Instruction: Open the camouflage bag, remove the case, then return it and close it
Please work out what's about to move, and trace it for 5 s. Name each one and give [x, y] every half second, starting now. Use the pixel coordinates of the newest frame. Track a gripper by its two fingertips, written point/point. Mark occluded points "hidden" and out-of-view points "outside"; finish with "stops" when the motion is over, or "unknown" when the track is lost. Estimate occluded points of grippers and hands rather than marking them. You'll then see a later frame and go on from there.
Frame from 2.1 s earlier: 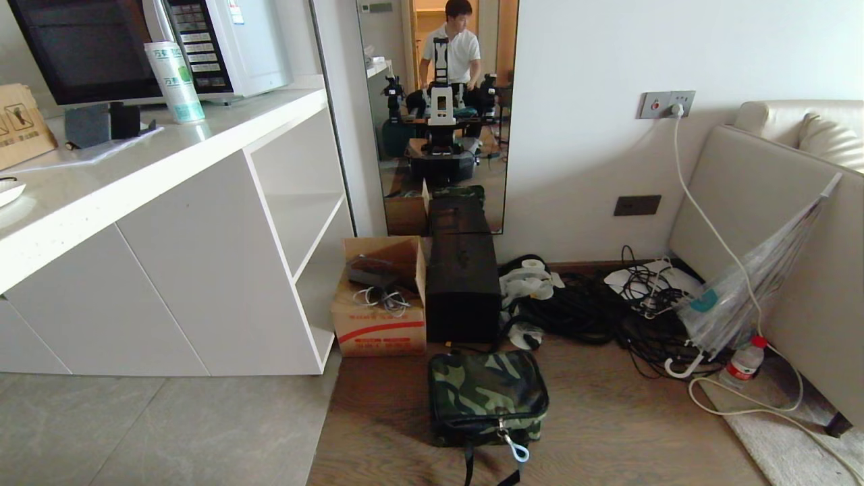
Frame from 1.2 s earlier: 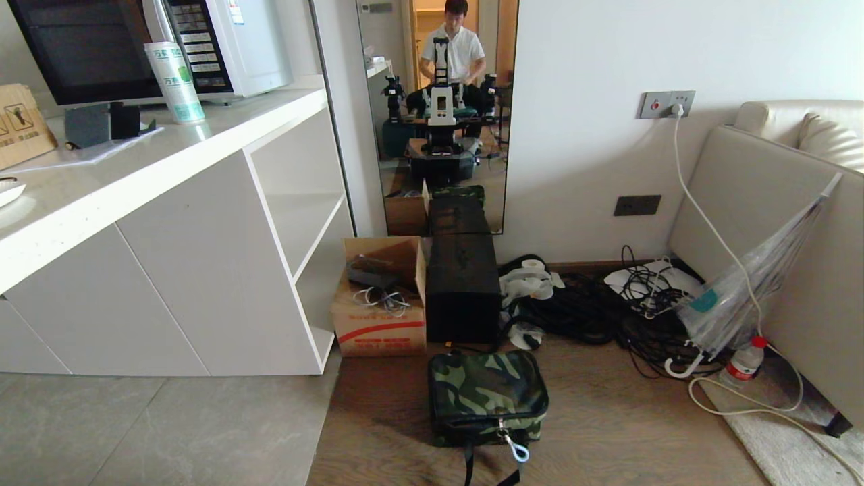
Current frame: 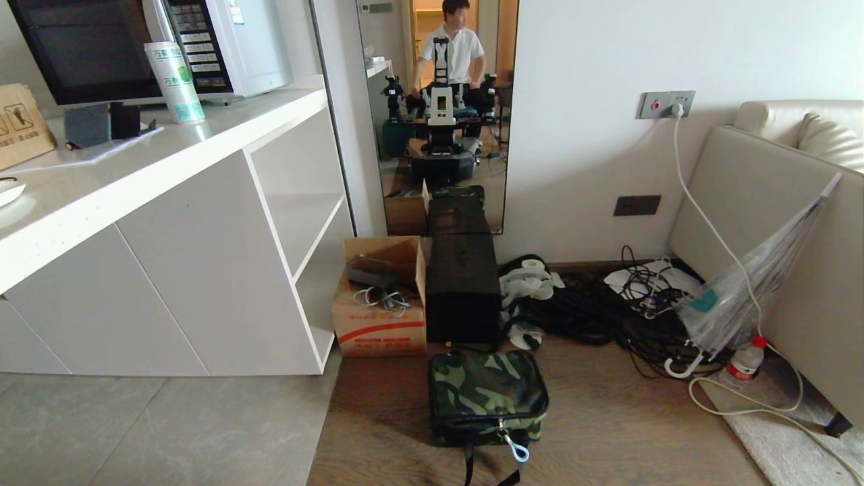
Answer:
camouflage bag: [487, 398] [487, 398] [487, 397] [487, 396] [487, 382] [489, 377] [489, 358] [491, 337] [492, 316] [494, 297] [498, 279]
zipper pull with blue loop: [516, 447] [516, 447] [516, 446] [516, 444] [516, 432] [516, 427] [517, 408] [519, 391] [521, 373] [523, 357] [527, 342]

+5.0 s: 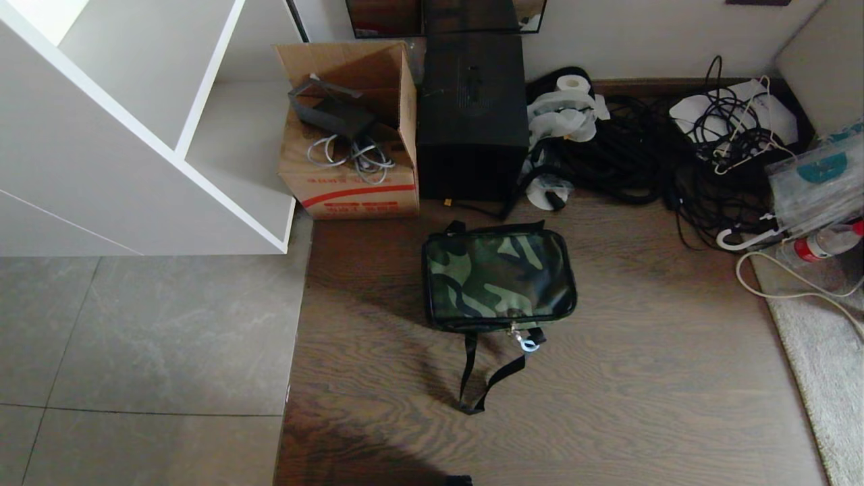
camouflage bag: [498, 279] [503, 262] [505, 257] [506, 253] [508, 248] [522, 250] [537, 251] [540, 249] [541, 246] [544, 243] [551, 233]
zipper pull with blue loop: [527, 342] [530, 326] [531, 322] [532, 319] [533, 316] [547, 317] [561, 318] [564, 317] [566, 316] [568, 313] [573, 306]

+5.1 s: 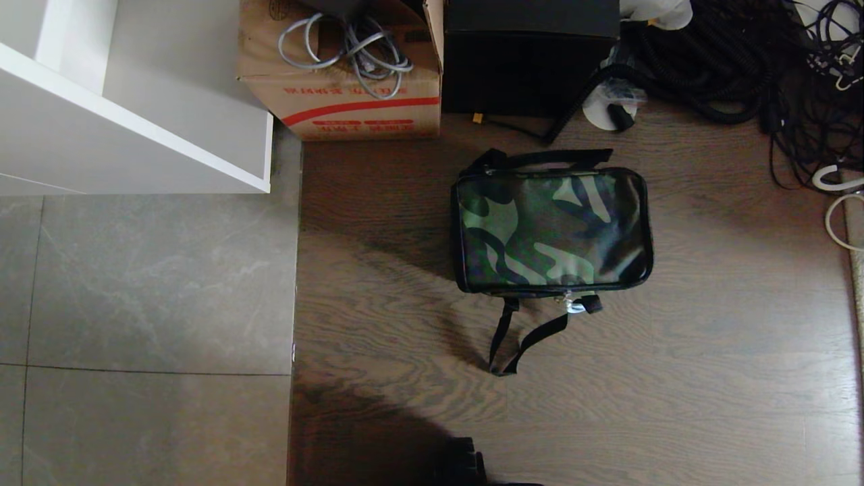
robot's right gripper: outside outside outside outside outside outside outside outside outside outside [680, 340]/[681, 340]

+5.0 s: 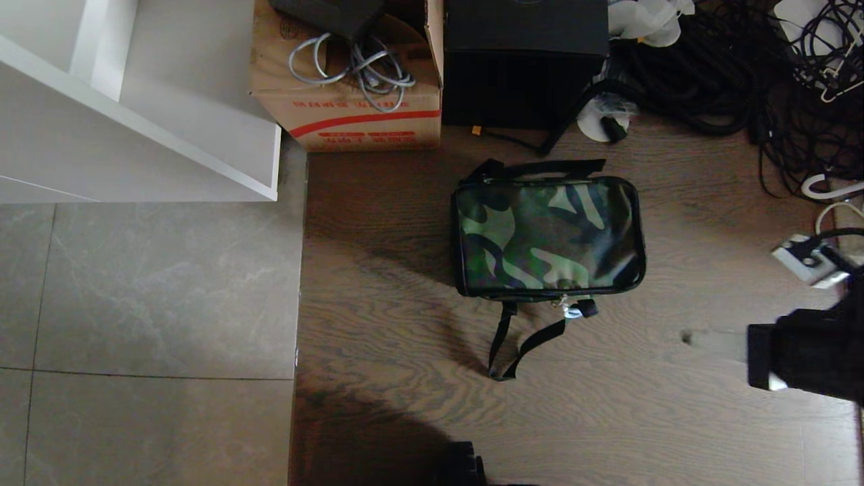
zipper pull with blue loop: [570, 309] [570, 309] [570, 309] [570, 309] [569, 309] [566, 309] [562, 310] [556, 314] [551, 317] [573, 318] [596, 318]
robot's right gripper: [680, 340]/[681, 340] [566, 333]/[586, 324] [548, 358]/[577, 335] [543, 337]/[580, 315] [531, 325]/[570, 305] [524, 330]/[563, 309] [531, 320]/[551, 310] [541, 316]/[542, 316] [560, 326]/[560, 326] [585, 325]/[585, 324] [610, 327]/[610, 327]

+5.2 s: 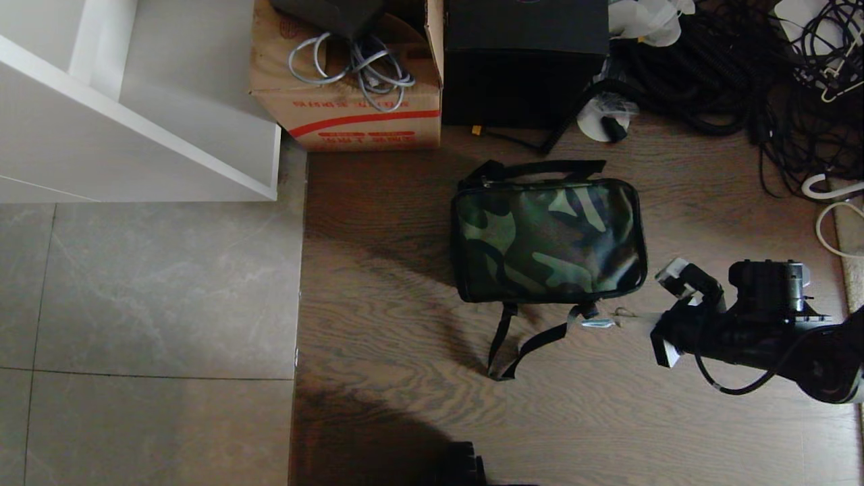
zipper pull with blue loop: [605, 319] [616, 317] [628, 316] [636, 316] [624, 297] stops
robot's right gripper: [618, 326]/[619, 326] [639, 324]/[640, 323] [651, 318]/[652, 318] [651, 322]/[652, 321] [648, 326]/[665, 313] [642, 344]/[665, 322] stops

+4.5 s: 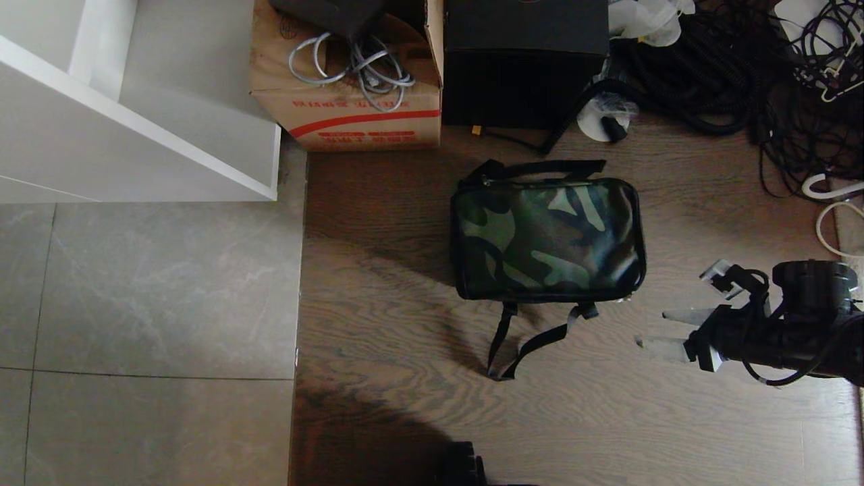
robot's right gripper: [638, 347]/[665, 320] [638, 347]/[665, 319] [635, 342]/[662, 314] [615, 321]/[643, 294] [600, 317]/[626, 287] [602, 326]/[627, 293] [610, 321]/[622, 302] [619, 312]/[620, 311] [640, 311]/[641, 310] [654, 307]/[655, 307] [658, 305]/[659, 304]

